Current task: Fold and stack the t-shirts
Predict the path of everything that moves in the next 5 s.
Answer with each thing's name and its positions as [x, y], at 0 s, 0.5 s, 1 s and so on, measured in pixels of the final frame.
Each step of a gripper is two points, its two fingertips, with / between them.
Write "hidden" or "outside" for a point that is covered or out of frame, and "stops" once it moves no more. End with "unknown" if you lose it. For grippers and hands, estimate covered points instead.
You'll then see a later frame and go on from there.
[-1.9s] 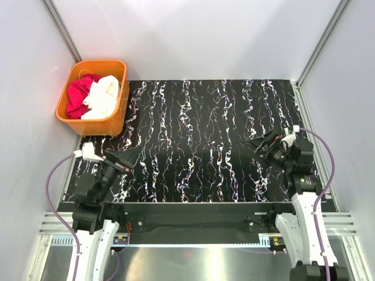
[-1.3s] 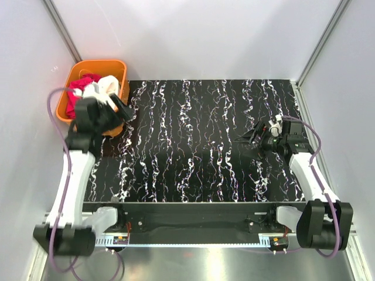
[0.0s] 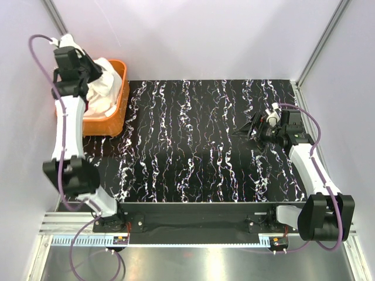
white t-shirt with red print: [102, 91] [145, 124] [180, 151] [183, 152] [183, 152] [183, 151] [172, 139] [111, 108] [170, 143] [199, 140] [210, 139]
robot's left gripper: [97, 68]/[99, 67] [85, 28]/[87, 28] [157, 147]/[174, 149] [164, 158]/[176, 157] [169, 158]/[181, 156] [176, 158]/[176, 158] [156, 122]/[156, 122] [70, 104]/[70, 105] [214, 126]/[217, 127] [190, 124]/[203, 129] [158, 147]/[171, 147]
robot's right gripper: [233, 135]/[242, 144] [235, 122]/[247, 130] [215, 128]/[231, 129] [192, 154]/[207, 152] [191, 125]/[203, 127] [194, 128]/[195, 128] [184, 96]/[184, 96] [138, 39]/[138, 39] [219, 75]/[220, 76] [239, 107]/[249, 112] [231, 146]/[242, 152]

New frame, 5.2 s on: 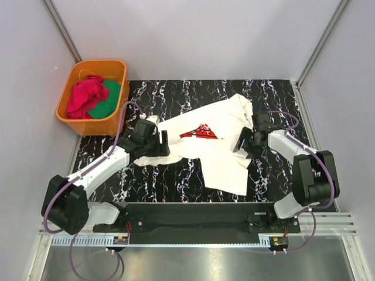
white t-shirt with red print: [210, 139] [210, 139] [210, 139] [209, 140] [208, 140] [207, 141] [207, 141] [207, 141] [205, 139] [203, 137] [200, 136]
robot's left gripper: [154, 152]/[169, 151] [147, 158]/[164, 157] [154, 151]/[154, 151] [183, 163]/[184, 163] [148, 161]/[164, 158] [177, 158]/[184, 158] [178, 160]/[187, 160] [181, 160]/[184, 160] [166, 161]/[166, 161] [141, 157]/[141, 157] [127, 145]/[127, 145]
robot's right gripper: [235, 151]/[246, 157] [241, 163]/[252, 169] [243, 166]/[243, 166] [248, 158]/[248, 158] [246, 154]/[248, 155] [243, 148]/[248, 151] [244, 148]/[248, 151] [245, 149]/[249, 152] [243, 155]/[251, 159] [239, 164]/[244, 167] [221, 143]/[229, 147]

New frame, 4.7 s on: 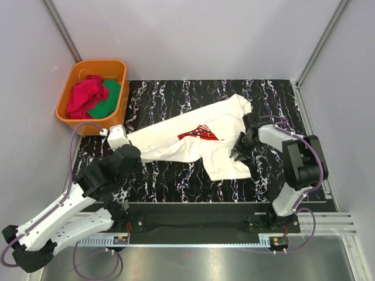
white t-shirt with red print: [202, 136] [199, 135] [197, 135] [197, 135] [195, 123] [196, 110] [212, 98] [221, 96] [217, 125] [214, 159] [209, 150]
robot's left gripper: [135, 153]/[135, 153] [129, 145]/[129, 145] [135, 145]/[135, 145] [135, 145]/[136, 145] [135, 144]/[135, 144] [114, 78]/[114, 78] [92, 10]/[92, 10] [94, 38]/[94, 38] [20, 65]/[20, 65] [142, 65]/[143, 65] [153, 91]/[153, 91]
robot's right gripper: [230, 157]/[235, 160] [231, 149]/[241, 154] [242, 165]/[250, 169] [239, 161]/[245, 164] [241, 159]/[241, 159] [283, 50]/[283, 50] outside outside outside [299, 22]/[299, 22] [261, 70]/[261, 70]

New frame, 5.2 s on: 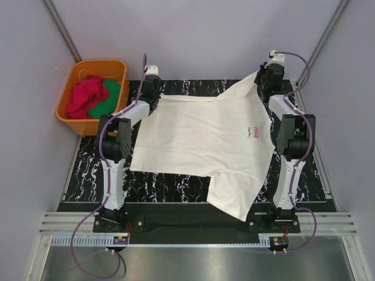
white t-shirt with red print: [207, 141] [207, 142] [206, 147] [206, 148] stops
robot's left gripper: [151, 91]/[151, 91] [151, 95]/[151, 95] [146, 106]/[146, 106] [146, 111]/[146, 111] [143, 106]/[143, 106] [144, 111]/[144, 111] [144, 113]/[144, 113] [144, 114]/[144, 114] [139, 119]/[147, 116] [145, 105]/[152, 103] [148, 116]/[155, 113]
robot's right gripper: [258, 73]/[258, 73] [268, 81]/[268, 81] [268, 106]/[268, 106] [269, 118]/[269, 118] [270, 121]/[270, 121] [271, 125]/[271, 125] [270, 132]/[270, 132] [269, 131]/[269, 131] [268, 133]/[268, 133] [267, 136]/[267, 136] [265, 148]/[265, 148]

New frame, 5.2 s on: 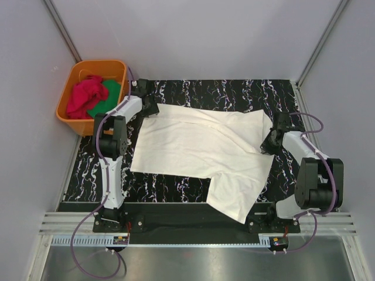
robot's left gripper: [148, 116]/[156, 113] [148, 112]/[157, 109] [152, 104]/[160, 101] [153, 108]/[161, 105] [149, 111]/[156, 108] [149, 111]/[155, 107] [148, 114]/[158, 107] [144, 104]/[154, 97] [159, 109]/[170, 104] stops
robot's right gripper: [263, 152]/[263, 152] [257, 155]/[261, 158] [264, 113]/[275, 119] [262, 123]/[267, 126] [260, 109]/[267, 113] [265, 112]/[265, 112] [268, 113]/[274, 119] [245, 130]/[258, 136] [238, 144]/[250, 151] [236, 132]/[245, 140] [251, 105]/[258, 115]

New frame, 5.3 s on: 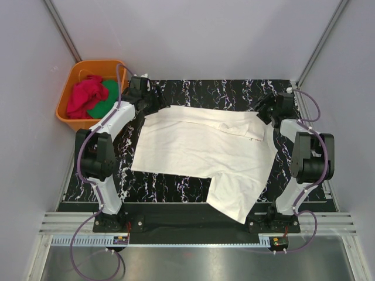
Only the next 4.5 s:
robot's left gripper: [158, 110]/[169, 105] [158, 111]/[166, 106] [150, 116]/[155, 113] [147, 118]/[151, 116] [147, 117]/[152, 114] [148, 115]/[151, 113] [150, 113]/[150, 113] [149, 112]/[149, 112] [148, 115]/[148, 115] [147, 120]/[147, 120]
robot's right gripper: [250, 106]/[257, 114] [241, 121]/[248, 127] [241, 125]/[249, 131] [241, 127]/[248, 132] [240, 127]/[248, 133] [238, 127]/[244, 132] [240, 128]/[240, 128] [242, 125]/[242, 125] [242, 134]/[242, 134] [241, 136]/[241, 136]

